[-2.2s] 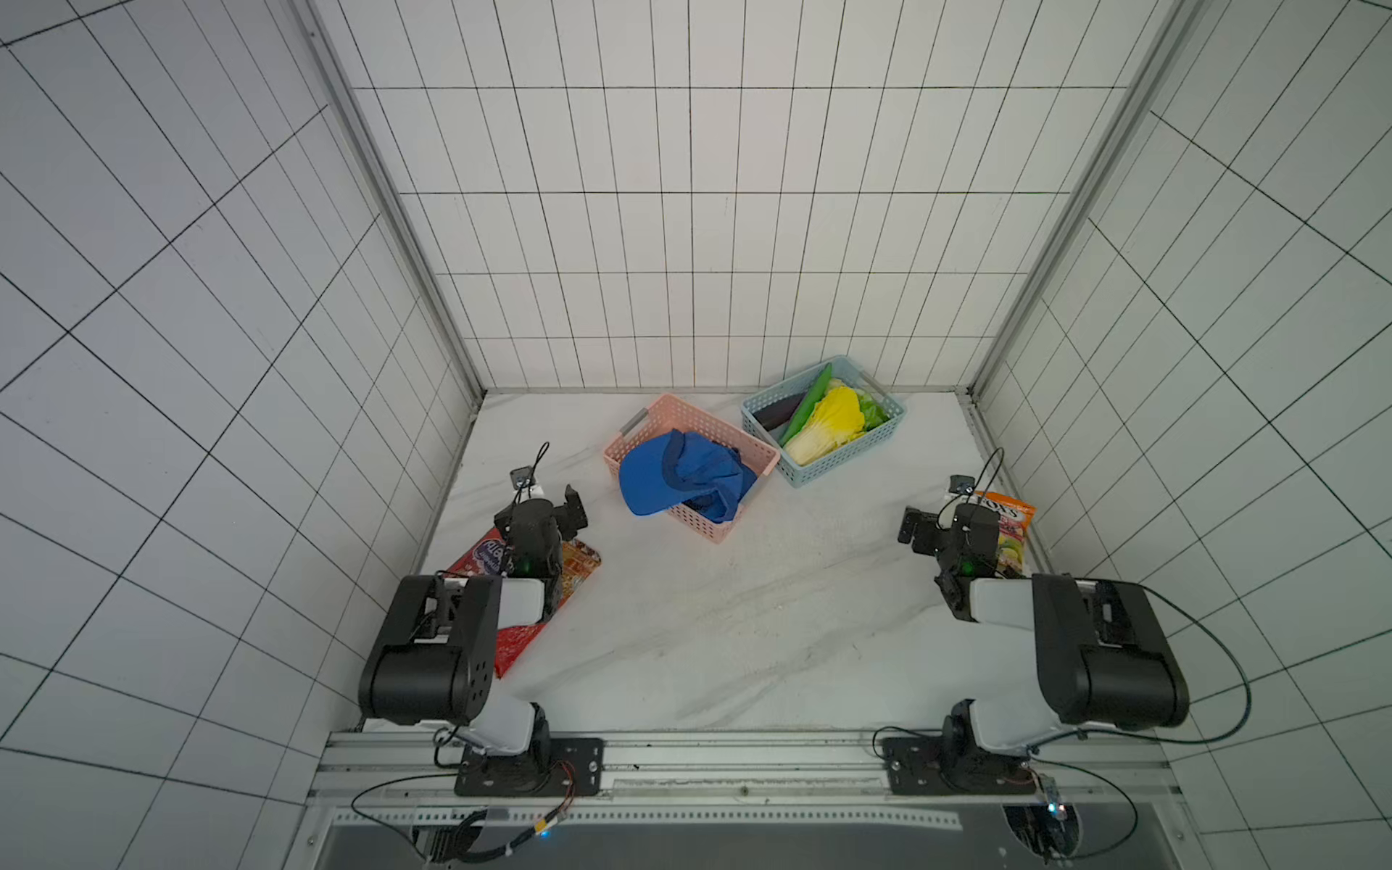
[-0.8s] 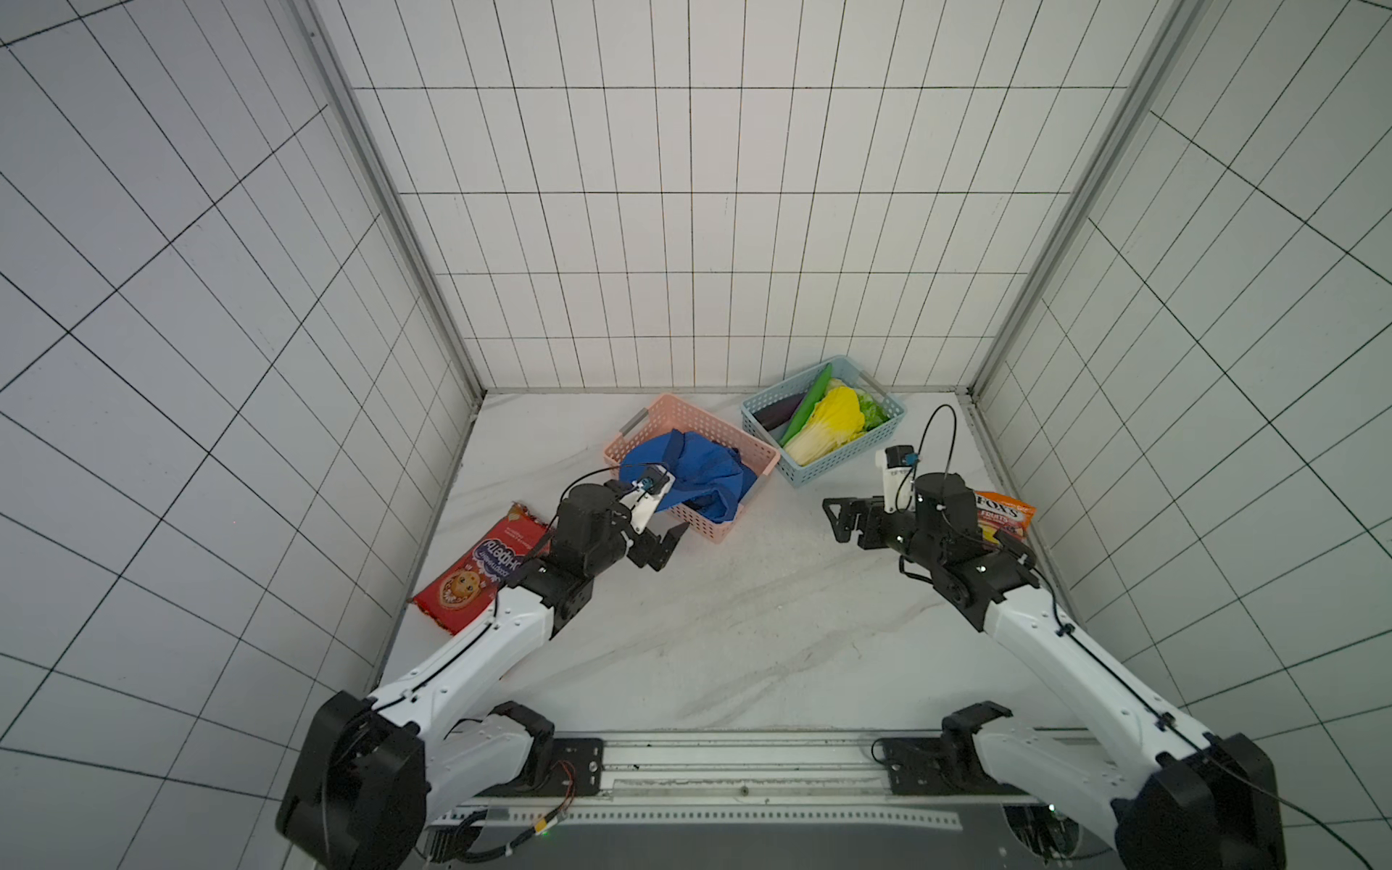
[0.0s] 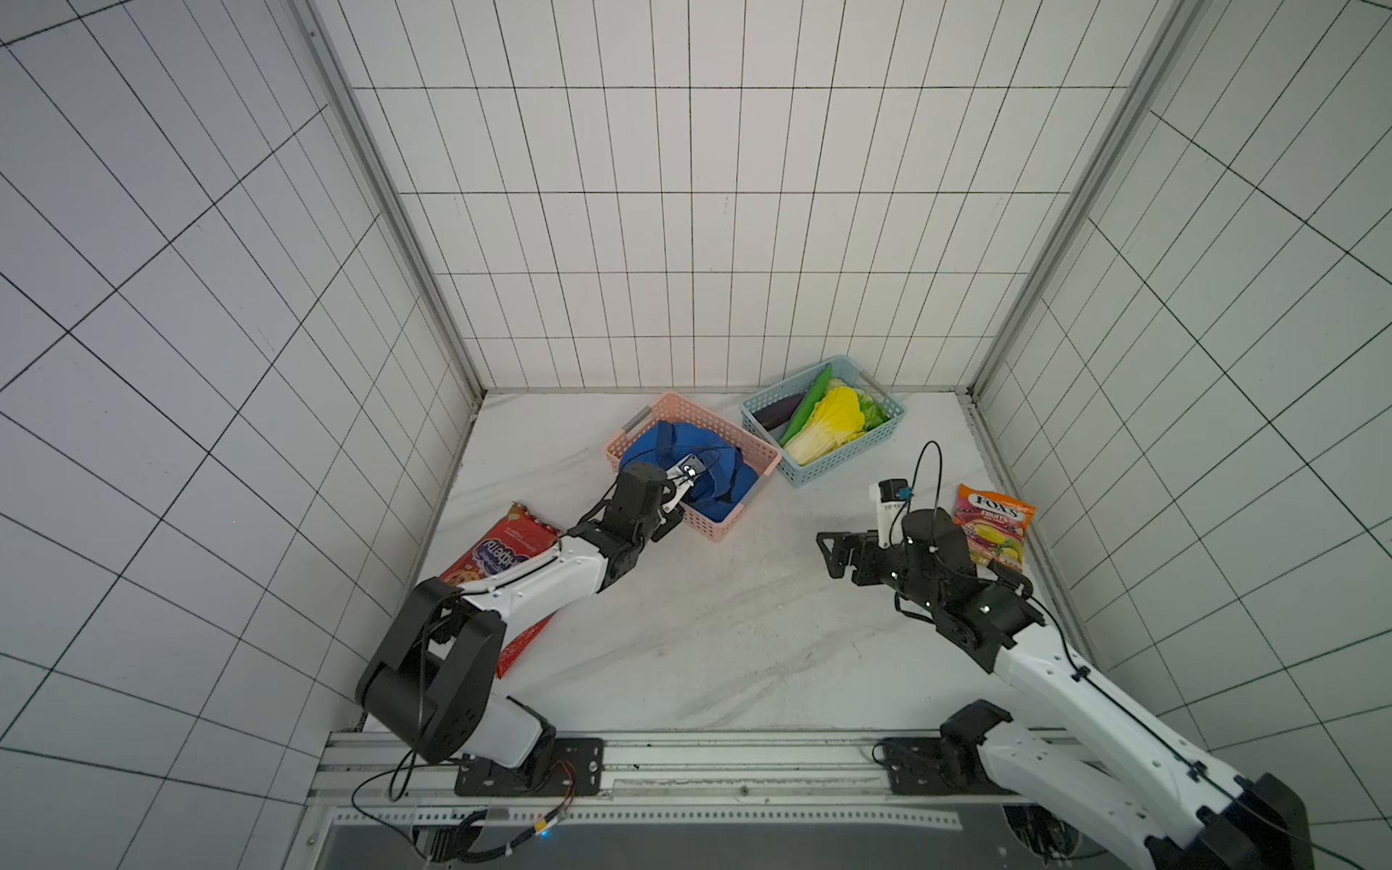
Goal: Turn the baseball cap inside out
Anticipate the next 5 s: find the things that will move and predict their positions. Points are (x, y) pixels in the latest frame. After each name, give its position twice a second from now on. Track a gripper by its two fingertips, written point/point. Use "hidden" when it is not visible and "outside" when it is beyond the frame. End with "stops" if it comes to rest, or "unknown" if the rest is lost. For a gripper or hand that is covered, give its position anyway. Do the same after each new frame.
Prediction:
blue baseball cap: (679, 463) (683, 426) (709, 464) (729, 489) (742, 493) (753, 496) (755, 498) (758, 510) (759, 521) (758, 529) (757, 536)
robot's left gripper: (663, 488)/(664, 489) (646, 463)/(648, 465) (688, 500)/(689, 500) (702, 513)/(702, 513) (714, 519)/(714, 518) (728, 523)/(728, 522) (737, 536)/(738, 535) (734, 549)/(736, 549) (735, 557)/(737, 557) (722, 557)/(724, 557) (718, 559)/(720, 560)
robot's right gripper: (817, 537)/(864, 534) (832, 514)/(880, 503) (803, 548)/(845, 500) (761, 555)/(809, 505) (781, 531)/(838, 488) (782, 521)/(841, 481) (769, 503)/(830, 458) (757, 491)/(815, 446) (740, 492)/(782, 451) (757, 488)/(757, 487) (758, 515)/(758, 515)

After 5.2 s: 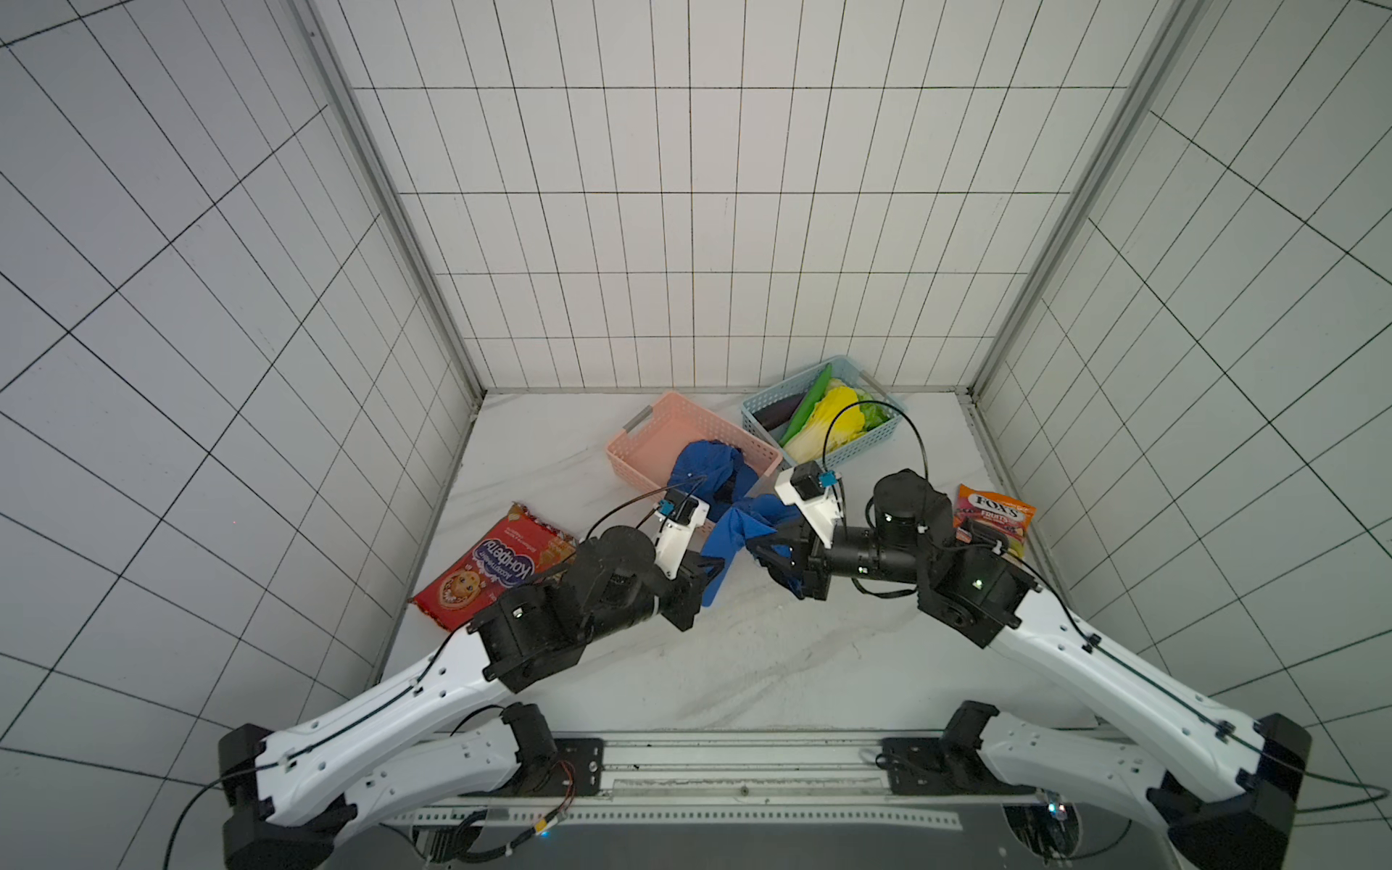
blue baseball cap: (757, 539) (766, 550) (789, 556) (788, 556) (780, 555) (776, 557) (772, 559) (722, 555) (720, 559) stops
robot's left gripper: (718, 561)/(719, 562) (698, 536)/(728, 551) (673, 542)/(703, 559) (763, 563)/(775, 574) (757, 547)/(769, 555) (767, 547)/(774, 551) (758, 547)/(758, 547) (724, 536)/(725, 536) stops
robot's right gripper: (746, 544)/(747, 543) (743, 560)/(743, 560) (771, 527)/(771, 527) (762, 523)/(763, 522) (760, 524)/(761, 524) (754, 527)/(754, 527) (764, 518)/(772, 510) (784, 510)/(808, 495) (722, 548)/(771, 512) (727, 552)/(780, 515) (737, 559)/(781, 531)

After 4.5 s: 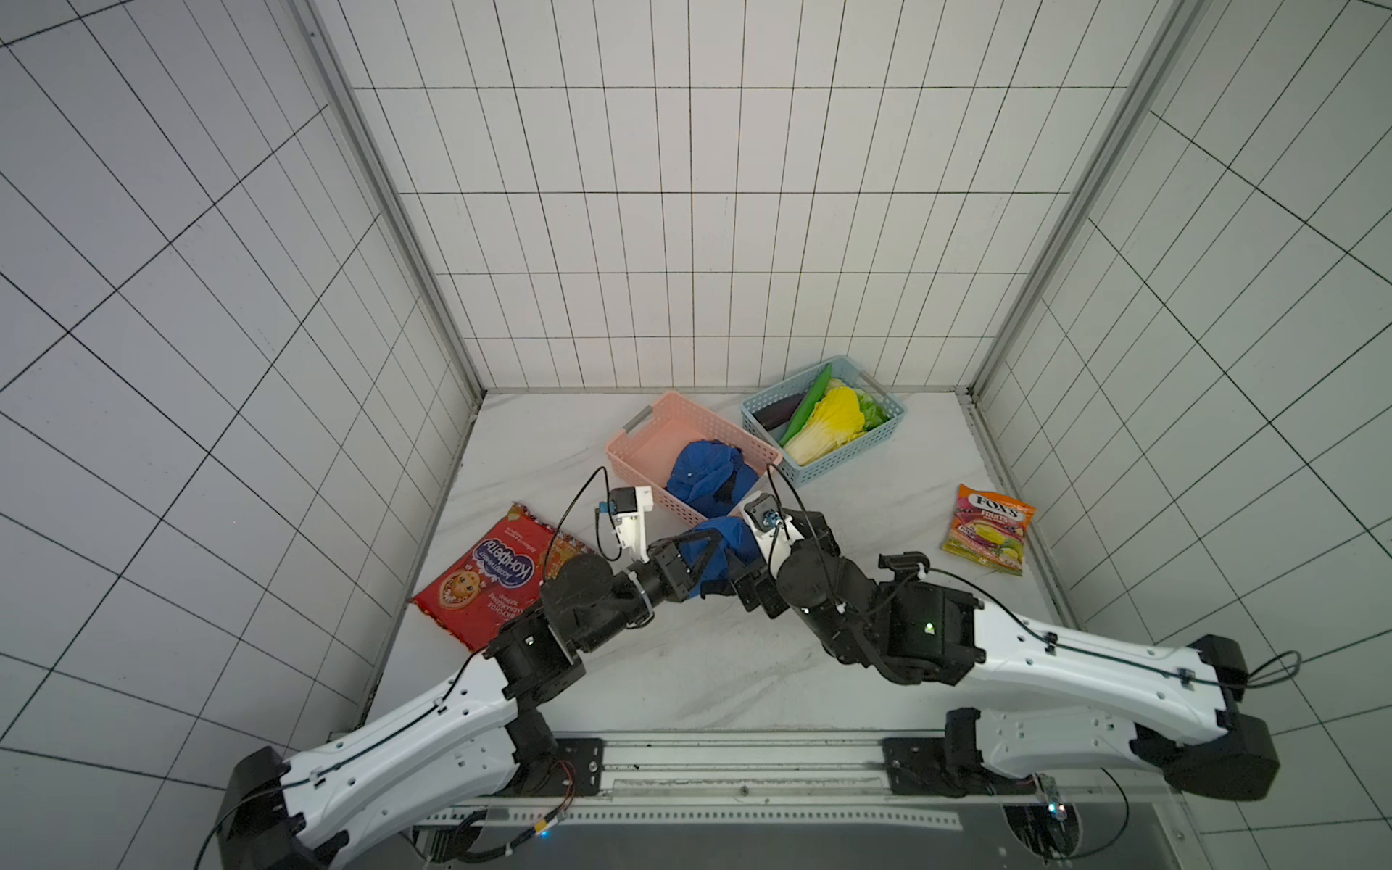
blue baseball cap: (720, 557) (713, 563) (711, 570) (712, 579) (720, 592) (733, 600) (735, 598) (731, 588) (728, 579) (723, 569) (719, 567)
robot's left gripper: (718, 534)/(718, 534) (718, 536)/(719, 535) (722, 541)/(723, 541) (702, 556)/(702, 556) (675, 563)/(687, 559) (691, 585)/(704, 587) (723, 582)/(734, 586) (728, 578)/(731, 579) (709, 573)/(709, 573) (704, 560)/(704, 560) (703, 553)/(703, 552)
robot's right gripper: (727, 552)/(780, 515) (737, 559)/(781, 531) (751, 547)/(753, 545) (739, 558)/(739, 558) (730, 564)/(730, 563) (732, 551)/(732, 550) (734, 549)/(734, 548) (735, 547)/(735, 547) (760, 546)/(762, 546) (788, 528)/(810, 519) (746, 622)/(773, 595)

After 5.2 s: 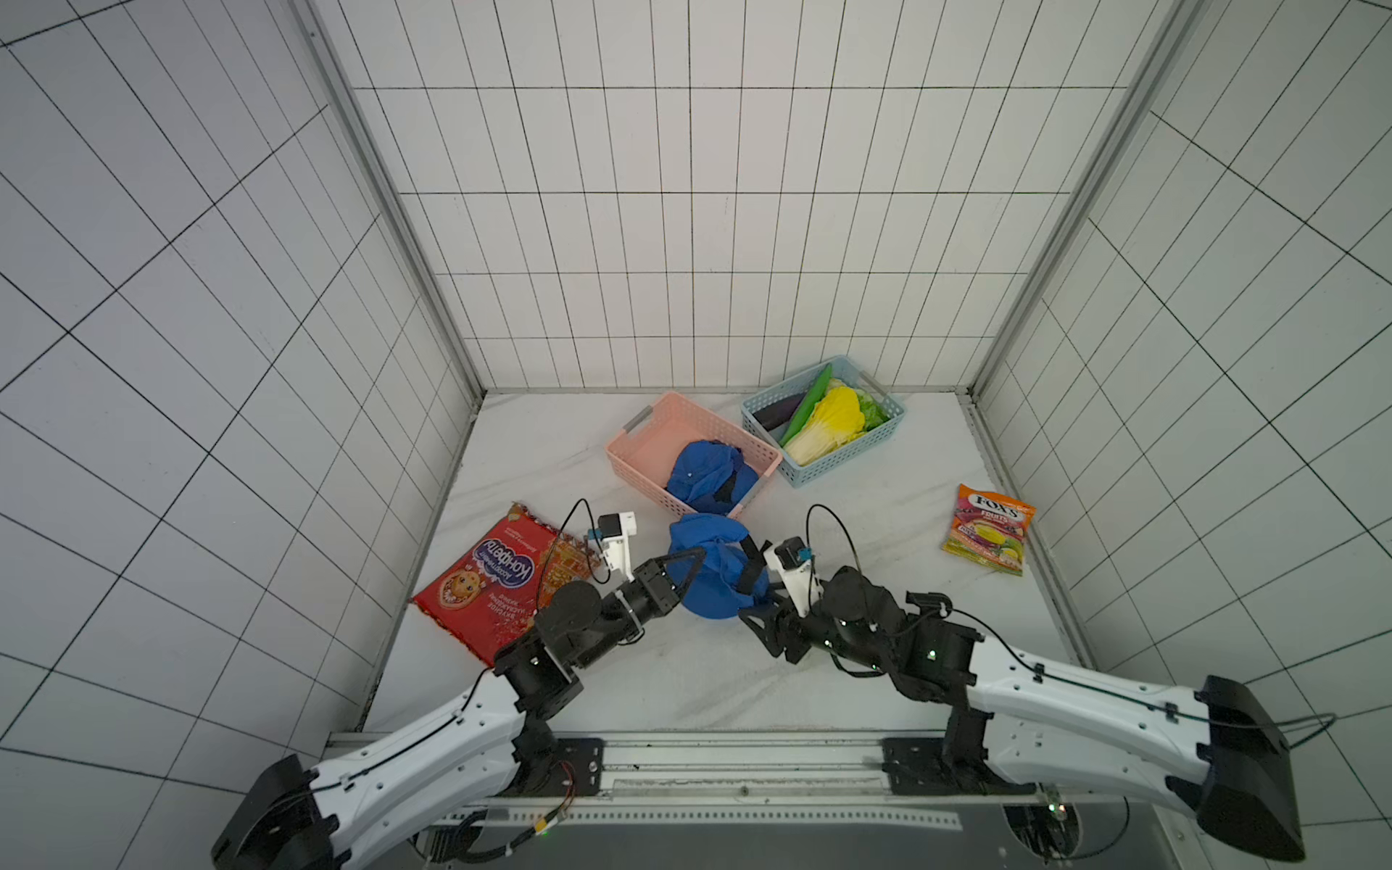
blue baseball cap: (718, 565) (722, 576) (731, 583) (733, 602) (737, 596) (746, 588) (750, 581) (746, 570) (734, 577) (735, 575) (723, 579)
robot's left gripper: (702, 553)/(702, 552) (692, 549)/(693, 549) (681, 543)/(681, 543) (670, 549)/(685, 540) (698, 584)/(714, 600) (716, 568)/(742, 594) (723, 559)/(751, 586) (739, 557)/(740, 559) (712, 566)/(713, 567) (723, 569)/(724, 570) (685, 562)/(686, 563)
robot's right gripper: (737, 614)/(760, 592) (747, 581)/(747, 580) (751, 577)/(752, 577) (743, 595)/(743, 595) (746, 582)/(746, 582) (750, 579)/(750, 579) (751, 578)/(751, 578) (762, 567)/(762, 567) (784, 559)/(784, 559) (785, 547)/(785, 547) (799, 549)/(799, 549)

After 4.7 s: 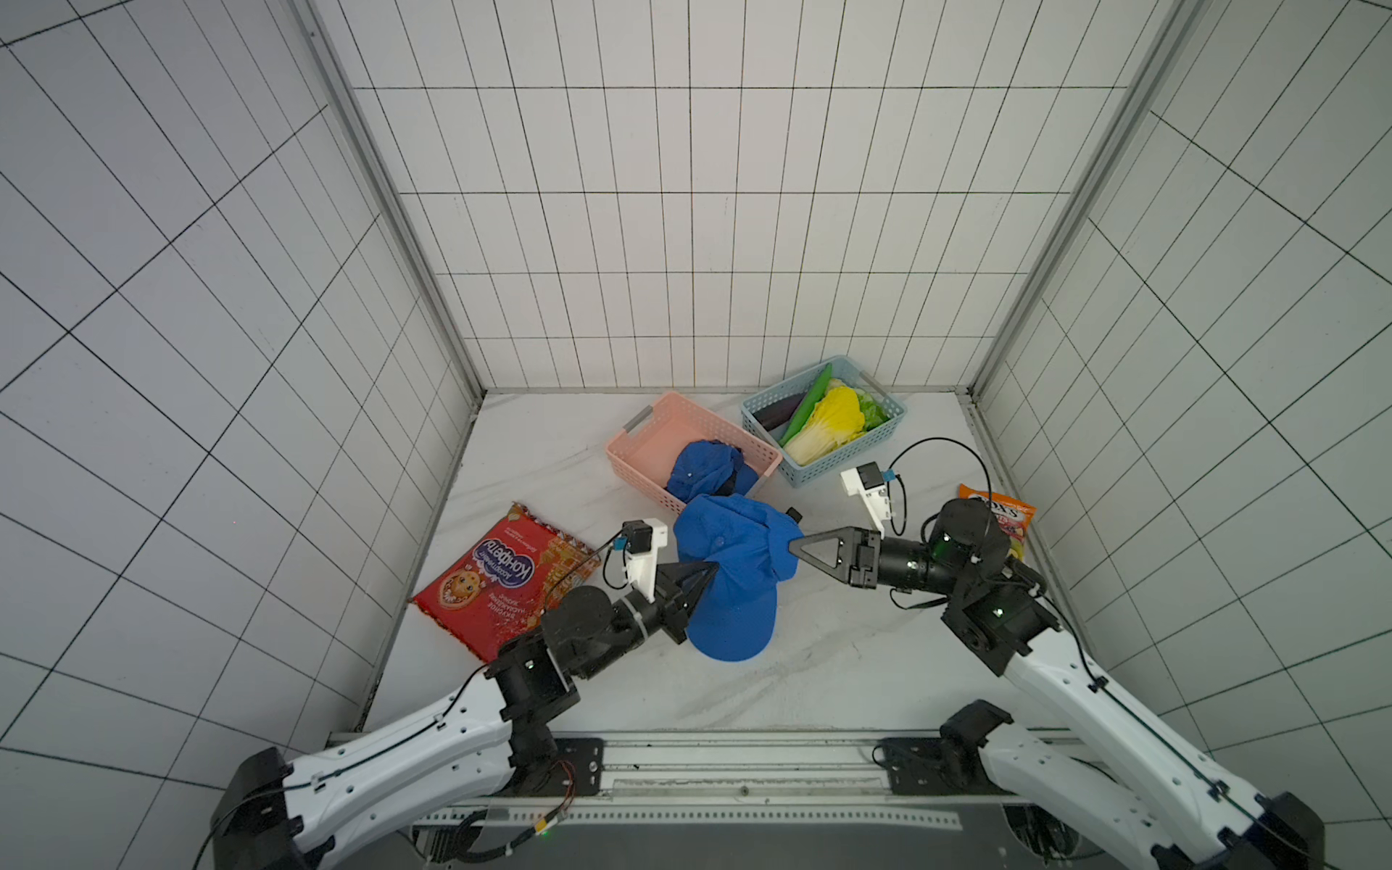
blue baseball cap: (733, 572) (716, 583) (720, 584) (727, 584) (739, 579) (752, 575) (792, 544) (780, 533) (743, 519) (708, 525) (724, 545)
robot's left gripper: (713, 562)/(714, 563) (684, 563)/(685, 564) (705, 552)/(706, 553) (721, 570)/(722, 570) (745, 582)/(746, 583) (739, 577)/(746, 582) (679, 554)/(707, 550) (714, 548)/(726, 535) (720, 536)/(720, 535) (666, 530)/(667, 530) (688, 559)/(689, 559)
robot's right gripper: (790, 543)/(790, 543) (794, 558)/(794, 558) (809, 562)/(818, 567) (837, 560)/(864, 545) (756, 603)/(786, 558) (752, 581)/(752, 581) (798, 551)/(799, 551) (801, 532)/(802, 532) (786, 541)/(795, 532) (843, 527)/(867, 525) (813, 536)/(825, 552)

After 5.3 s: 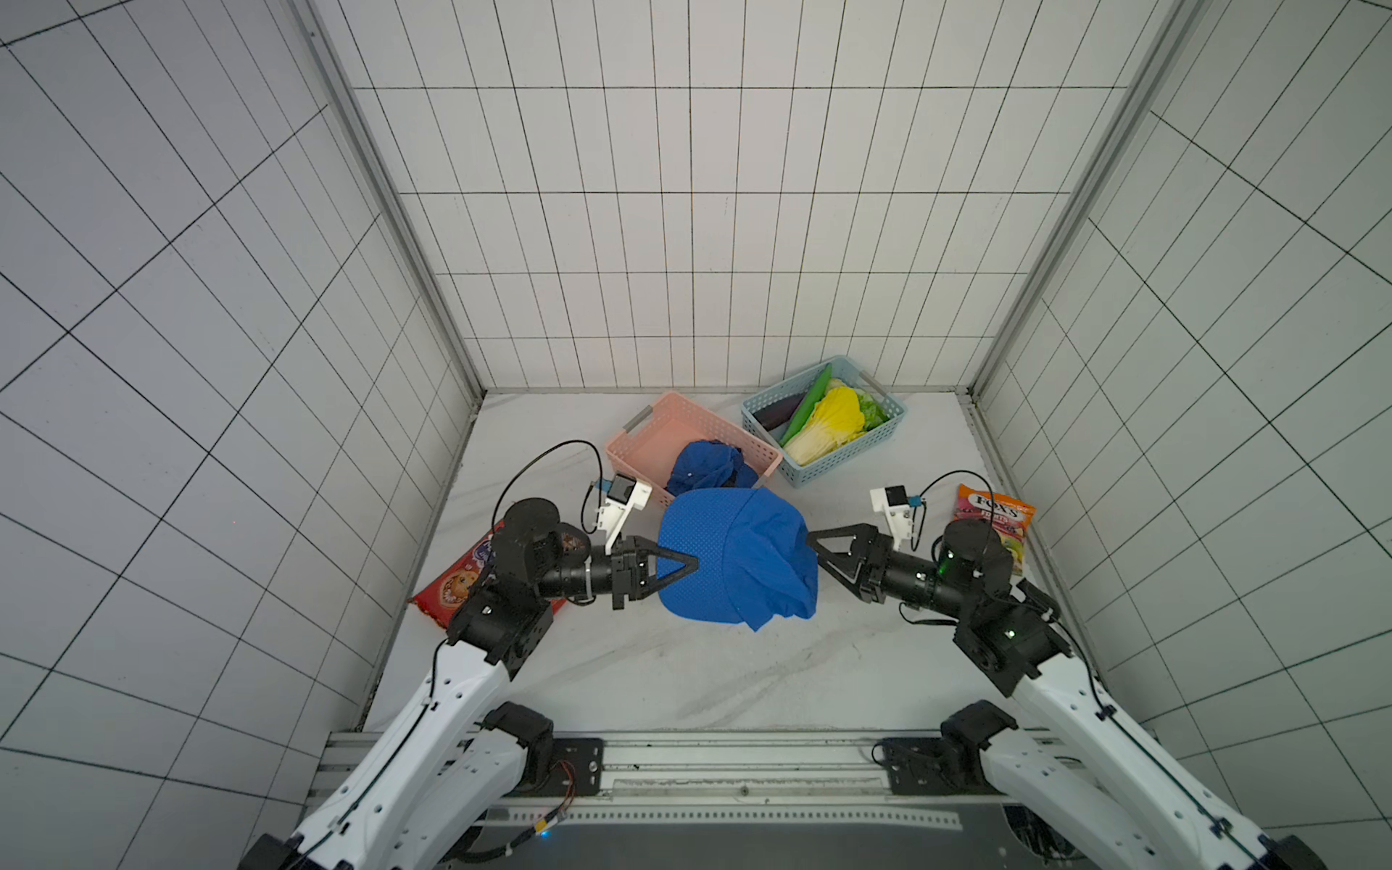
blue baseball cap: (739, 555) (740, 546) (745, 550) (751, 572) (753, 592) (748, 590) (743, 588) (742, 587) (743, 587) (753, 583) (767, 577)
robot's left gripper: (694, 562)/(695, 563) (694, 552)/(694, 553) (687, 556)/(688, 557) (705, 582)/(706, 582) (709, 596)/(711, 596) (701, 594)/(702, 594) (700, 594)/(701, 594) (700, 594)/(701, 594) (700, 594)/(701, 594) (702, 595)/(703, 594) (681, 603)/(707, 595)
robot's right gripper: (806, 538)/(815, 557) (792, 547)/(796, 556) (804, 539)/(805, 539) (815, 549)/(816, 550) (829, 574)/(856, 581) (793, 576)/(822, 576) (778, 569)/(804, 568) (775, 573)/(799, 573) (800, 569)/(824, 572) (781, 579)/(802, 581) (798, 557)/(802, 557)

